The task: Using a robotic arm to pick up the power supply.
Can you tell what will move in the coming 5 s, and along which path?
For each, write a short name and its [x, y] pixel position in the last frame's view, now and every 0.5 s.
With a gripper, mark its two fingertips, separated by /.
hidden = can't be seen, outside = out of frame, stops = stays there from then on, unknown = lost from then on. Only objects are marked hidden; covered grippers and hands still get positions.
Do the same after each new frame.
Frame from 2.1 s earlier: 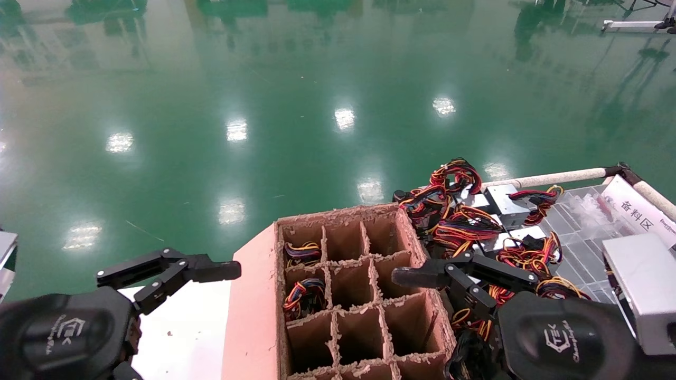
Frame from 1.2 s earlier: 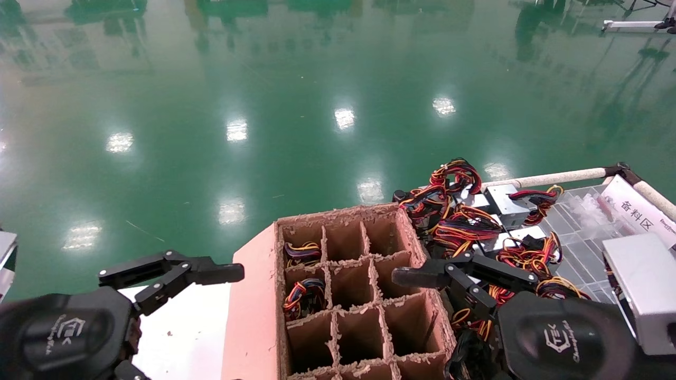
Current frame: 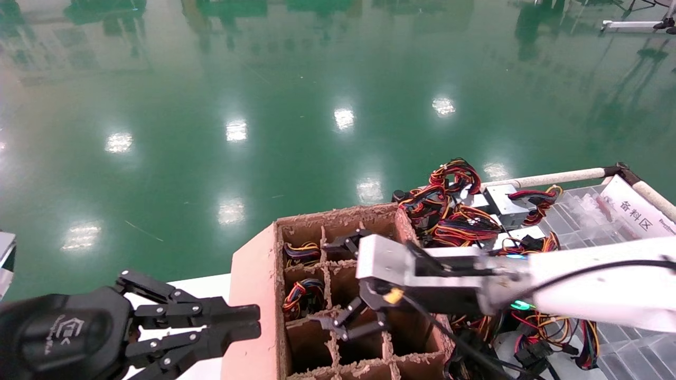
grey power supply with coloured cables: [306, 302] [306, 302] [306, 302] [306, 302] [306, 295] [350, 228] [480, 152] [607, 172] [632, 229] [613, 247] [590, 259]
left gripper: [260, 312]/[260, 329] [259, 318]/[259, 325] [260, 317]/[260, 325] [261, 312]/[261, 328] [258, 295]/[260, 350] [248, 278]/[249, 374] [241, 271]/[239, 379] stops
right gripper: [323, 247]/[311, 318] [298, 240]/[296, 299] [303, 259]/[310, 299] [301, 270]/[308, 287] [304, 261]/[307, 267] [365, 162]/[367, 170] [520, 63]/[521, 73] [656, 86]/[657, 95] [670, 159]/[671, 168] [650, 197]/[650, 205] [621, 214]/[620, 221]

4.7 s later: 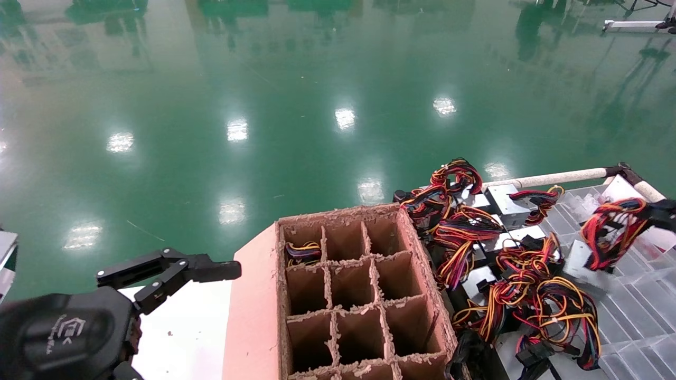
grey power supply with coloured cables: [600, 251] [583, 264] [584, 261] [585, 257] [591, 262] [607, 279] [619, 296] [624, 299] [624, 295] [623, 299] [608, 295]
right gripper: [637, 207]/[636, 214] [610, 218]/[609, 225] [613, 216]/[612, 222] [616, 214]/[615, 220] [630, 222]/[629, 228] [659, 245]/[658, 253] [674, 257]/[674, 264] [675, 259]/[675, 267] [674, 272]/[674, 280] [659, 288]/[658, 296] [635, 278]/[634, 285]

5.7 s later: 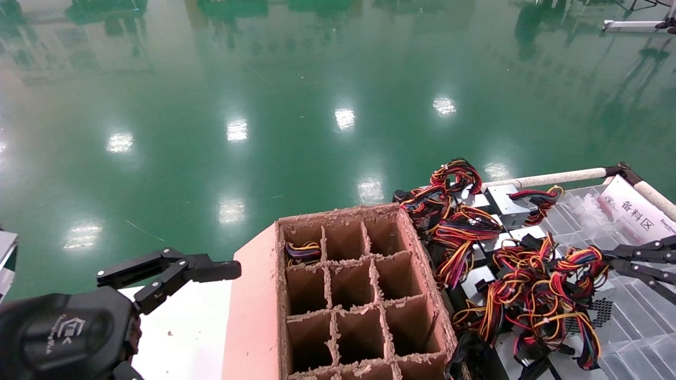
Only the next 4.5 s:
grey power supply with coloured cables: [584, 287] [583, 278] [585, 280] [590, 277] [587, 274] [606, 285] [611, 289] [595, 282] [582, 288] [577, 289]
right gripper: [600, 253]/[599, 261] [601, 237]/[600, 244] [609, 244]/[608, 251] [622, 239]/[621, 246] [612, 237]/[611, 244] [645, 253]/[644, 260] [657, 254]/[657, 261] [622, 248]/[622, 256] [610, 255]/[609, 262] [602, 249]/[602, 263]

